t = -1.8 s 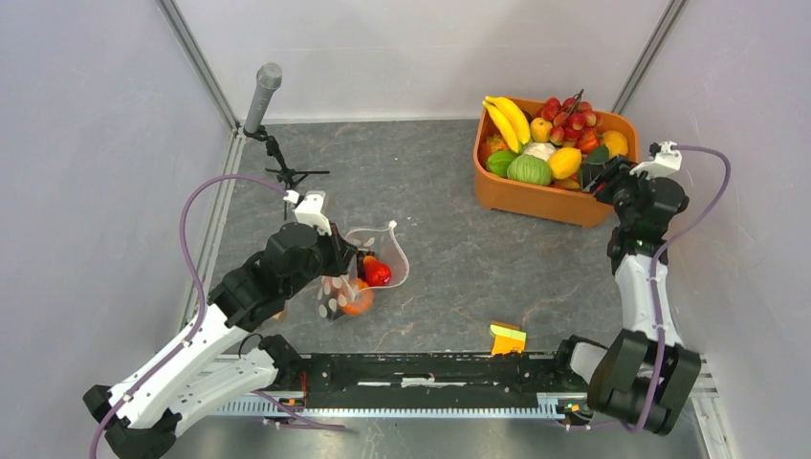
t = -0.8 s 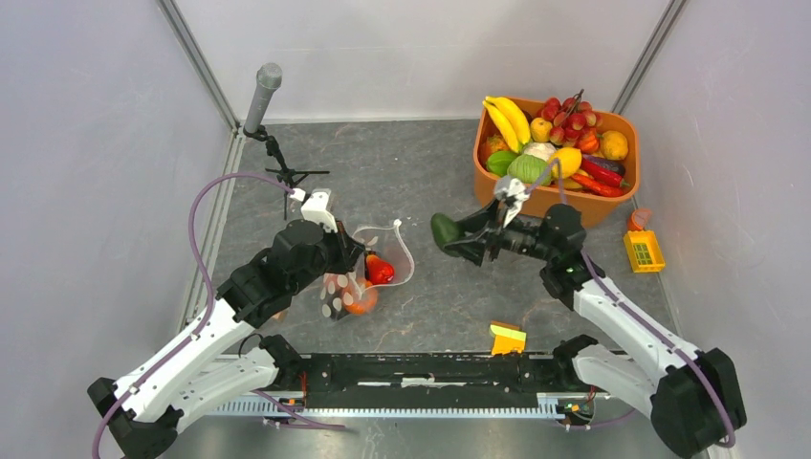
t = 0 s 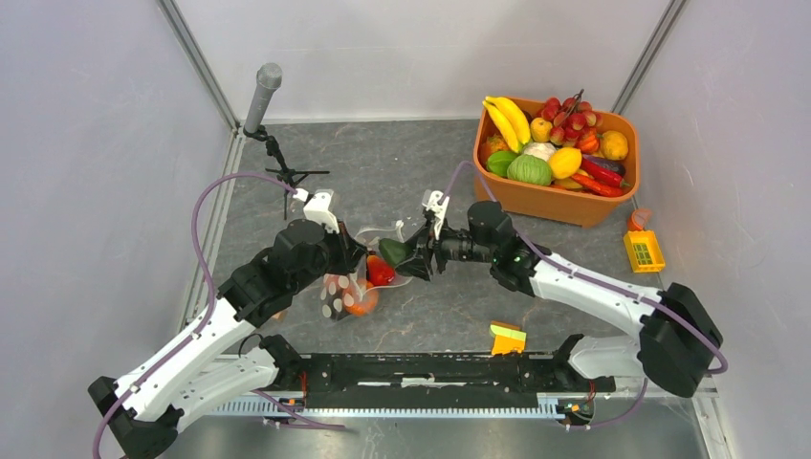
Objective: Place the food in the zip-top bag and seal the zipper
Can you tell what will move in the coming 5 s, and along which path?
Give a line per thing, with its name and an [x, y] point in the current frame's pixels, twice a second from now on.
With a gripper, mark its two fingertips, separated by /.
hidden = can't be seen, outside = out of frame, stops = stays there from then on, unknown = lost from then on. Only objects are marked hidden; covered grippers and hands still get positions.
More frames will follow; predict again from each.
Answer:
dark green avocado: [394, 254] [387, 246] [373, 260] [370, 264] stops
robot's right gripper: [395, 266]/[402, 247] [388, 257]/[397, 239] [380, 269]/[389, 250] [361, 273]/[371, 251] [359, 274]/[368, 249] [395, 226]/[417, 195] [490, 145]/[534, 136] [551, 153]/[587, 159] [554, 151]/[585, 163] [558, 158]/[590, 172] [559, 161]/[581, 174]

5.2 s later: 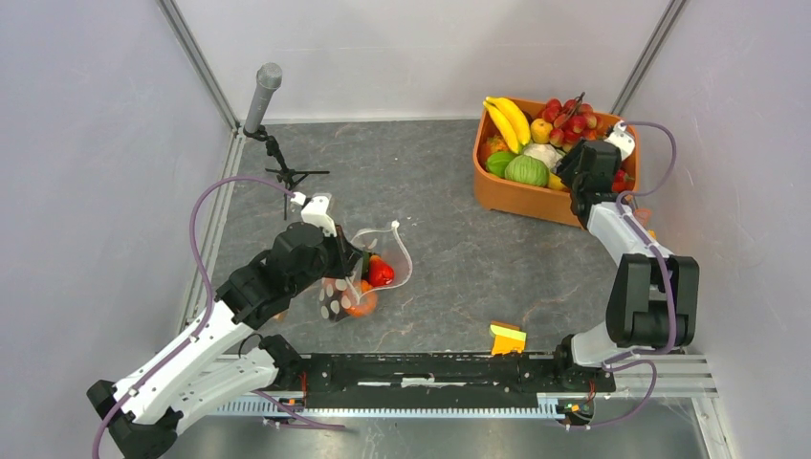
yellow lemon: hidden [579, 165] [550, 162] [481, 195] [412, 242] [384, 260] [373, 260] [367, 271] [369, 271] [370, 273] [376, 282]
red pepper: [380, 271] [380, 271] [380, 271] [381, 272] [381, 273] [379, 275] [377, 276] [379, 276] [383, 276] [384, 276] [390, 292]
robot's left gripper: [361, 252]/[361, 252] [360, 252]/[360, 252] [361, 252]/[361, 252] [364, 251]/[364, 251] [364, 251]/[364, 251] [365, 252]/[365, 252] [359, 250]/[359, 250] [355, 250]/[355, 250] [356, 249]/[356, 249] [360, 251]/[360, 251] [379, 239]/[379, 239]
robot's right gripper: [562, 162]/[580, 174] [582, 150]/[599, 163] [554, 146]/[568, 152] [460, 186]/[471, 177] [402, 242]/[411, 226] [373, 260]/[384, 242] [357, 265]/[371, 242] [374, 257]/[390, 224] [393, 253]/[411, 235] [403, 252]/[403, 252] [416, 245]/[416, 245]

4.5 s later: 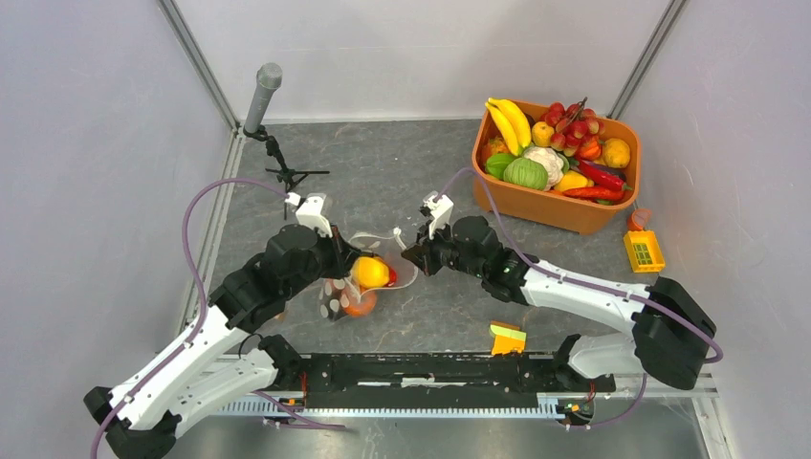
clear dotted zip-top bag: [366, 274] [373, 282] [380, 291] [389, 301] [392, 297] stops
yellow lemon: [370, 273] [377, 282] [383, 292] [394, 304] [393, 299] [392, 295] [394, 294] stops
red pepper: [384, 276] [390, 292] [395, 308] [403, 327] [396, 323] [392, 320] [393, 320] [393, 318] [393, 317] [395, 315] [398, 313]
round orange fruit: [359, 299] [365, 307] [372, 315] [379, 324] [376, 310] [376, 303] stops
robot's left gripper: [359, 250]/[359, 250] [379, 239]/[379, 239] [380, 270]/[380, 270] [382, 270]/[382, 270] [385, 262]/[385, 262] [383, 252]/[383, 252] [383, 257]/[383, 257] [383, 261]/[383, 261] [384, 263]/[384, 263] [381, 263]/[381, 263] [375, 253]/[392, 268]
robot's right gripper: [403, 251]/[403, 251] [417, 244]/[417, 244] [416, 268]/[416, 268] [404, 290]/[411, 279] [459, 229]/[481, 213] [467, 259]/[483, 234] [447, 310]/[451, 274] [426, 303]/[429, 281] [418, 286]/[421, 275] [425, 277]/[425, 277] [433, 277]/[433, 277]

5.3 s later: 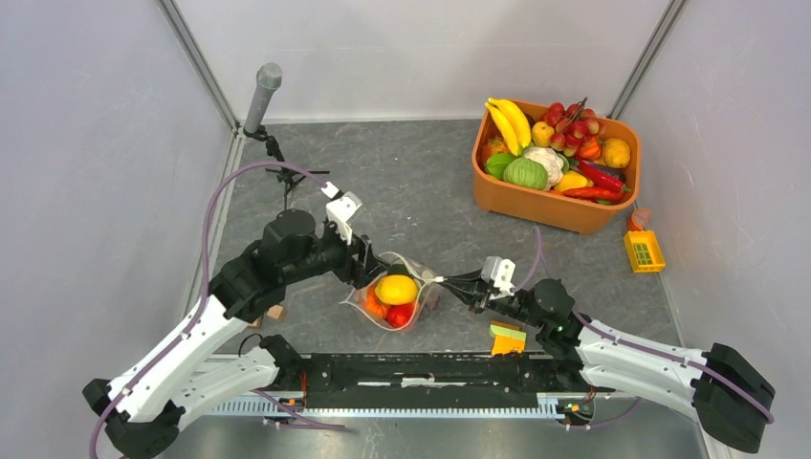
robot's left gripper: [371, 247]/[389, 264] [420, 250]/[432, 274] [440, 265]/[444, 278] [442, 281]/[444, 296] [439, 276]/[442, 290] [439, 272]/[443, 292] [437, 278]/[439, 288] stops

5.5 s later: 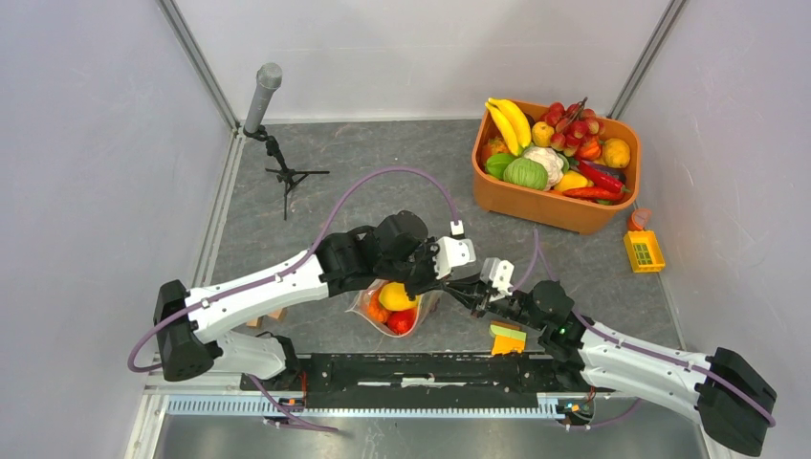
clear dotted zip-top bag: [394, 298] [392, 298] [400, 298] [400, 301] [399, 305] [401, 305] [407, 302] [412, 299] stops
yellow lemon: [398, 295] [397, 290] [400, 284] [400, 286] [399, 289] [401, 288] [406, 283] stops
red pepper: [399, 321] [399, 312] [404, 311] [406, 313] [407, 314] [411, 314] [416, 310] stops
robot's left gripper: [445, 285]/[445, 285] [432, 282]/[433, 282] [411, 276]/[411, 276] [414, 278]/[414, 279] [410, 280]/[410, 281] [413, 281]/[413, 281] [396, 278]/[396, 279] [393, 279]/[394, 280] [395, 278]/[395, 278] stops
robot's right gripper: [437, 283]/[437, 283] [441, 279]/[441, 279] [451, 272]/[451, 272] [424, 276]/[435, 243] [426, 286]/[427, 275] [435, 278]/[435, 278] [444, 269]/[444, 269] [437, 285]/[446, 260] [434, 283]/[443, 252] [438, 280]/[450, 245] [432, 291]/[438, 256]

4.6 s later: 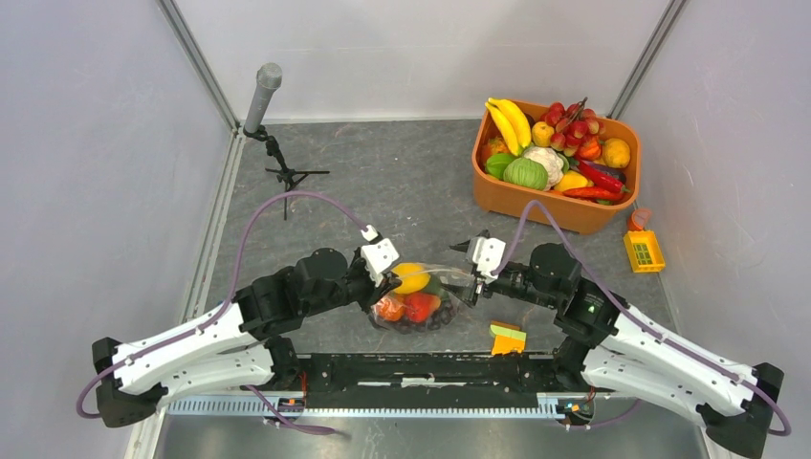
clear dotted zip-top bag: [413, 298] [413, 298] [412, 298] [412, 297] [412, 294] [413, 294] [412, 294] [410, 295] [415, 287] [417, 267] [411, 248]
yellow lemon: [409, 278] [409, 278] [406, 279] [405, 278] [404, 274] [404, 274] [404, 274] [404, 275] [413, 268] [420, 251] [418, 234]
red pepper: [419, 307] [419, 307] [418, 307] [418, 306] [417, 302] [417, 303] [417, 303] [419, 304] [425, 294] [427, 277] [422, 260]
round orange fruit: [389, 307] [389, 308] [388, 308] [388, 307] [387, 304] [388, 305] [388, 306] [388, 306] [394, 294] [401, 269] [401, 243]
robot's left gripper: [400, 279]/[400, 279] [399, 279]/[400, 280] [396, 279]/[396, 280] [395, 278]/[395, 278] [392, 272]/[393, 272] [395, 272]/[395, 273] [397, 275]/[398, 276] [397, 275]/[397, 276] [383, 266]/[384, 266] [350, 251]/[365, 260] [325, 244]/[360, 259]
robot's right gripper: [436, 283]/[447, 248] [429, 291]/[435, 257] [426, 293]/[430, 264] [422, 291]/[428, 256] [421, 296]/[428, 262] [423, 291]/[432, 258] [423, 291]/[430, 255] [419, 287]/[421, 266] [427, 262]/[427, 262] [437, 247]/[437, 247] [444, 225]/[444, 225]

